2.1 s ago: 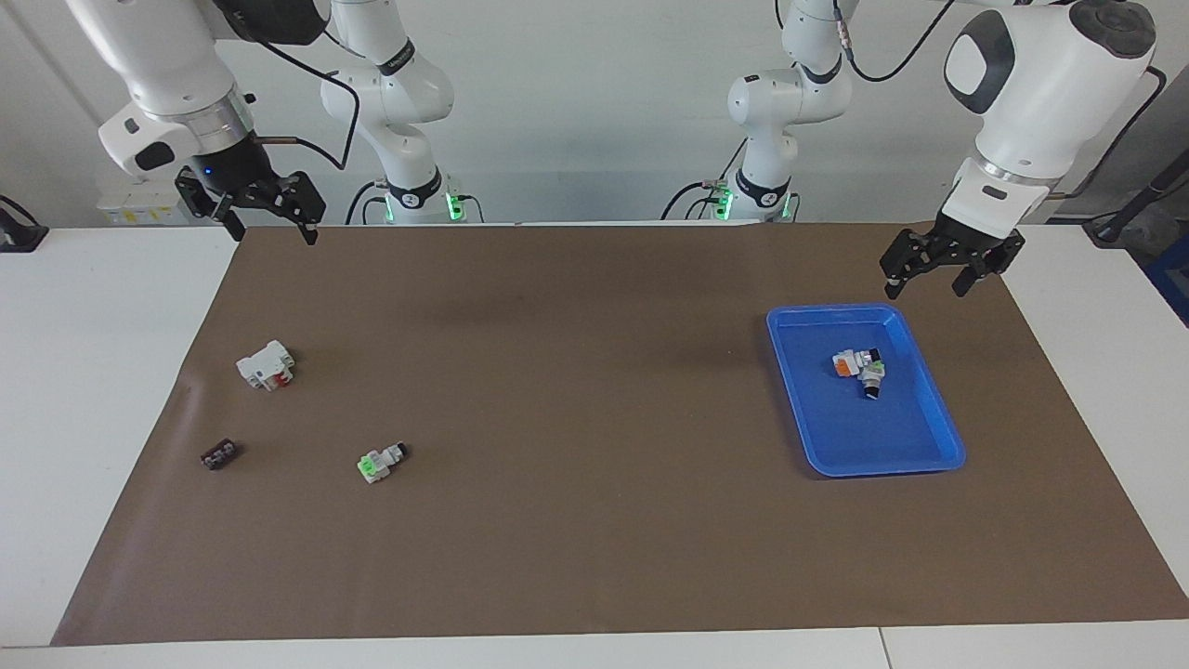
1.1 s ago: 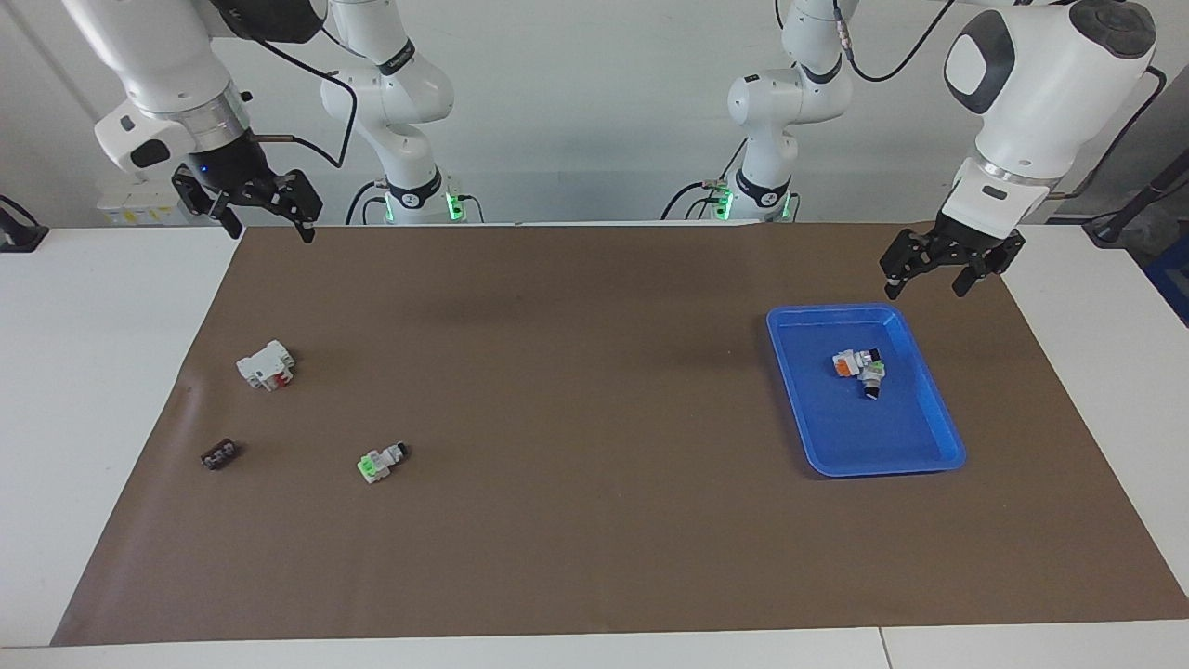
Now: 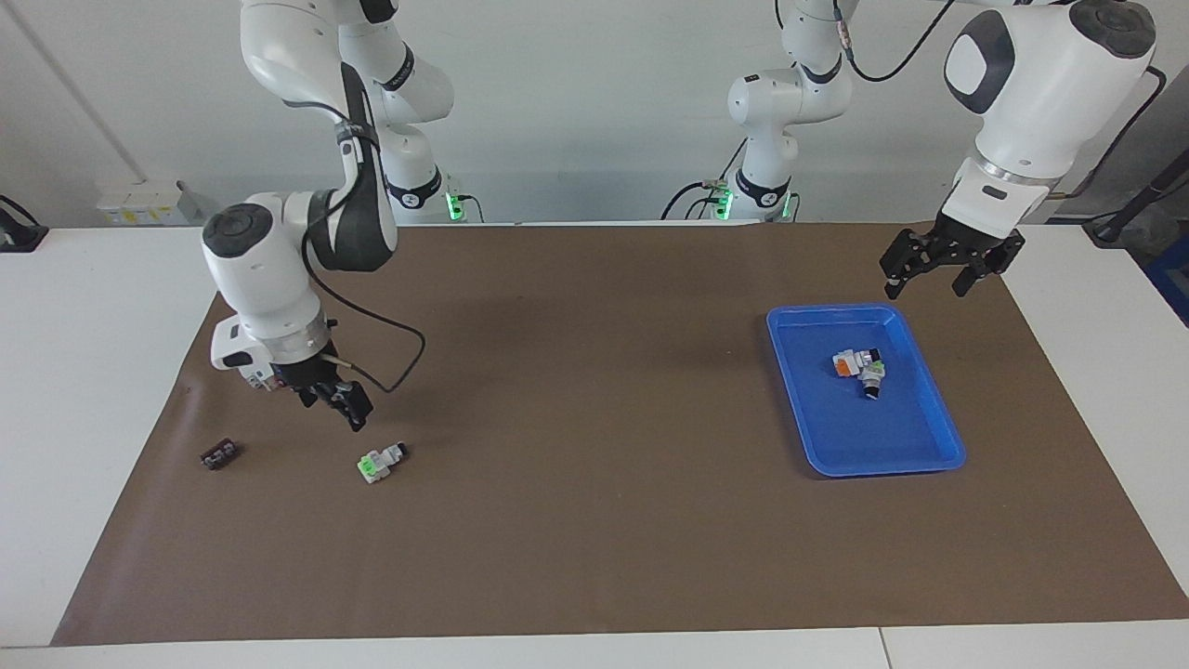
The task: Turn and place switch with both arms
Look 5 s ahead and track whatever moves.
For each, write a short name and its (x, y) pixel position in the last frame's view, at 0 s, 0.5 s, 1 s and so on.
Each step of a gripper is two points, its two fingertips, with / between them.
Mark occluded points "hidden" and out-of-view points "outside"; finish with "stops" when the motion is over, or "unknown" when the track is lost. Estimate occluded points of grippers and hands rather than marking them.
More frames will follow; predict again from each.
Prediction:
small white switch with green end and black knob: (381, 463) (381, 463) (381, 463) (381, 463) (380, 462) (400, 435) (458, 367) (583, 282) (660, 276) (681, 268) (678, 271)
robot's left gripper: (894, 294)/(957, 290) (894, 294)/(957, 290) (894, 294)/(957, 290) (894, 294)/(957, 290) (894, 294)/(957, 290) (894, 294)/(957, 290) (894, 294)/(957, 290) (894, 294)/(957, 290) (857, 287)/(913, 287) (791, 277)/(825, 280) (731, 267)/(750, 269)
robot's right gripper: (314, 405)/(359, 427) (357, 441)/(391, 468) (357, 447)/(390, 476) (356, 453)/(388, 482) (370, 464)/(385, 478) (385, 459)/(396, 473) (450, 370)/(456, 389) (585, 280)/(585, 302) (661, 277)/(660, 299) (673, 271)/(674, 291) (669, 272)/(671, 293)

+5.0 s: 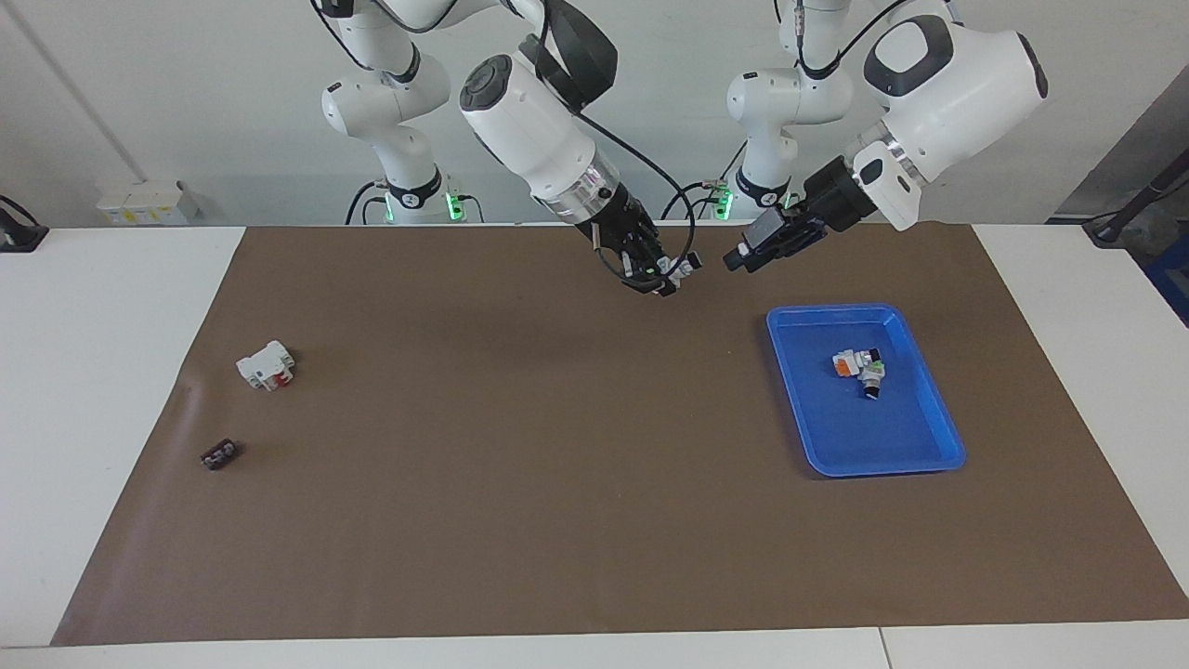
robot's left gripper: (730, 266)/(747, 267) (701, 264)/(716, 266) (691, 264)/(704, 266) (688, 262)/(692, 263) (688, 262)/(691, 262) (688, 263)/(690, 262) (685, 269)/(685, 266) (687, 271)/(685, 266) stops

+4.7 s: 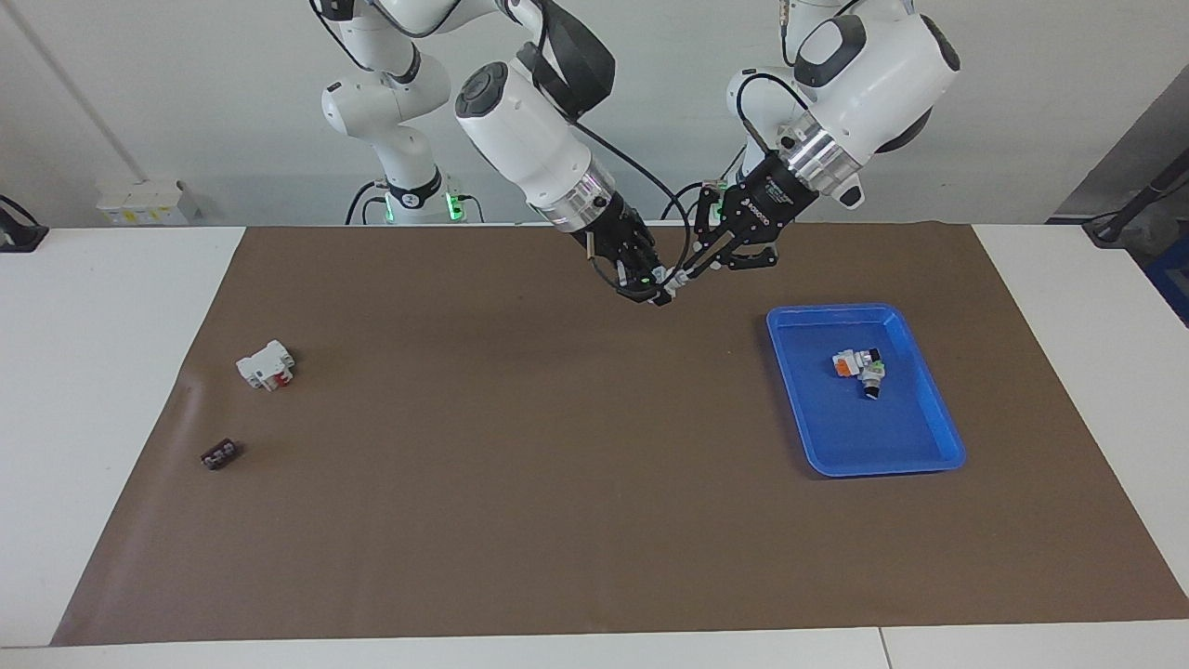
small white switch with green end and black knob: (672, 282) (678, 289) (688, 298) (722, 316) (791, 330) (833, 345) (829, 360) (829, 369) stops
robot's left gripper: (694, 274)/(689, 269) (696, 274)/(691, 269) (721, 287)/(716, 282) (744, 301)/(738, 297) (835, 317)/(830, 313) (853, 332)/(850, 328) (844, 350)/(842, 345) (861, 359)/(859, 344) (890, 370)/(896, 355) (896, 323)/(914, 310) (889, 266)/(917, 260)
robot's right gripper: (665, 282)/(665, 302) (666, 282)/(667, 303) (660, 270)/(662, 305) (627, 251)/(641, 291) (555, 279)/(597, 297) (419, 318)/(477, 324) (290, 294)/(356, 296) (272, 239)/(337, 241) stops

